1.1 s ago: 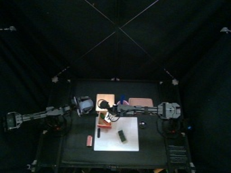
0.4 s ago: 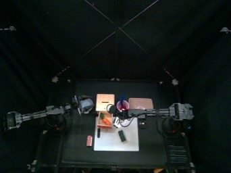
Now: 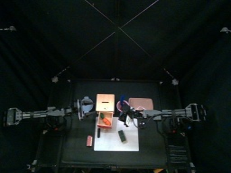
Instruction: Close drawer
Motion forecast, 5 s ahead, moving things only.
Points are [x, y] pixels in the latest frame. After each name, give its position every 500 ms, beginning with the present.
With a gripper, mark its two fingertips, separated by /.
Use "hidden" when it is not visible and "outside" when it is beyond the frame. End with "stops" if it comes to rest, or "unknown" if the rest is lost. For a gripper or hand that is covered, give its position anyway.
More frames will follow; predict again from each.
red plastic utensil: [123, 109] [123, 109] [124, 109] [125, 106] [126, 104] stops
left gripper: [97, 113]/[94, 103] [97, 114]/[94, 105] [97, 111]/[95, 104] [97, 108]/[96, 105] [97, 108]/[96, 107] [97, 108]/[96, 107] [98, 107]/[98, 106] [103, 101]/[102, 100] [104, 99]/[104, 98] stops
right gripper: [118, 120]/[119, 116] [122, 118]/[123, 116] [119, 120]/[119, 118] [114, 120]/[115, 119] [113, 119]/[113, 118] [112, 117]/[112, 116] [113, 120]/[113, 119] [112, 129]/[112, 127] [109, 133]/[110, 132] [107, 135]/[107, 133] [105, 135]/[105, 134]

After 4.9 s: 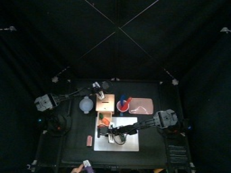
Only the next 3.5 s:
wooden drawer with red front: [105, 120] [105, 118] [105, 116] [105, 113] [105, 109] [105, 107] stops
right gripper: [105, 136]/[105, 134] [105, 132]/[105, 131] [105, 129]/[105, 128] [106, 126]/[106, 125] [106, 122]/[106, 120] [106, 119]/[106, 117] [107, 120]/[107, 119] [109, 123]/[109, 121]

